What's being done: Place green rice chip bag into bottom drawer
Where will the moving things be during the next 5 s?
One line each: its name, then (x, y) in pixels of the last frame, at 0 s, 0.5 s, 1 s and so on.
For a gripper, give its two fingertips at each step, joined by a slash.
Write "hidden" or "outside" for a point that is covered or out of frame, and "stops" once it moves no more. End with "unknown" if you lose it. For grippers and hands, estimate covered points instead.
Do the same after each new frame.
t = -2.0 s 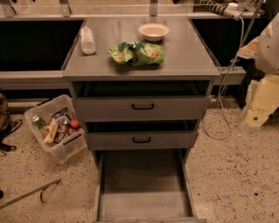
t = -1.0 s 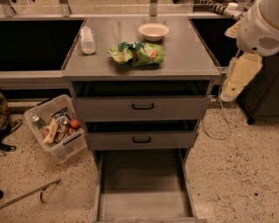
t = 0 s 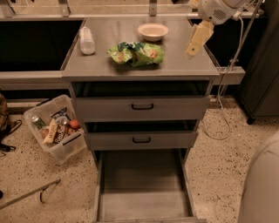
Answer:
green rice chip bag: (137, 54) (137, 54) (137, 54) (137, 54) (137, 54) (137, 54) (136, 55) (137, 49) (140, 32) (136, 27) (133, 64)
robot gripper: (188, 57)/(189, 3) (177, 59)/(176, 8) (166, 61)/(164, 13) (156, 65)/(151, 20) (147, 73)/(139, 32) (144, 75)/(137, 37) (142, 74)/(136, 42) (141, 57)/(138, 37) (147, 37)/(145, 17) (147, 36)/(145, 10) (148, 73)/(144, 46)

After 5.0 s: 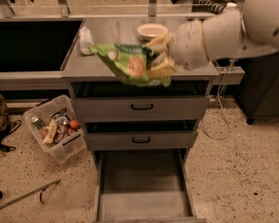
green rice chip bag: (133, 64) (132, 77) (129, 95) (134, 134) (137, 151) (139, 156) (141, 159) (142, 158) (143, 161) (146, 168) (147, 173)
robot gripper: (148, 73)/(144, 46) (147, 85)/(142, 59) (145, 102)/(139, 78) (147, 140)/(141, 118) (149, 157)/(142, 136) (150, 163)/(144, 143) (150, 166)/(146, 147) (150, 165)/(147, 148) (150, 167)/(147, 151) (152, 174)/(150, 160) (152, 180)/(151, 166)

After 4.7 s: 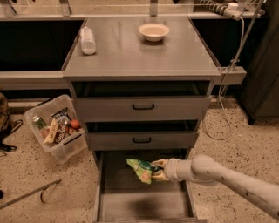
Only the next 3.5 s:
green rice chip bag: (146, 171) (147, 175) (148, 179) (147, 183) (145, 187) (145, 187) (144, 188) (141, 196)
robot gripper: (152, 177)/(151, 163) (151, 181)/(151, 167) (151, 185)/(151, 172) (150, 188)/(151, 176) (147, 192)/(149, 180) (147, 192)/(149, 180) (148, 193)/(150, 179) (147, 199)/(153, 174)

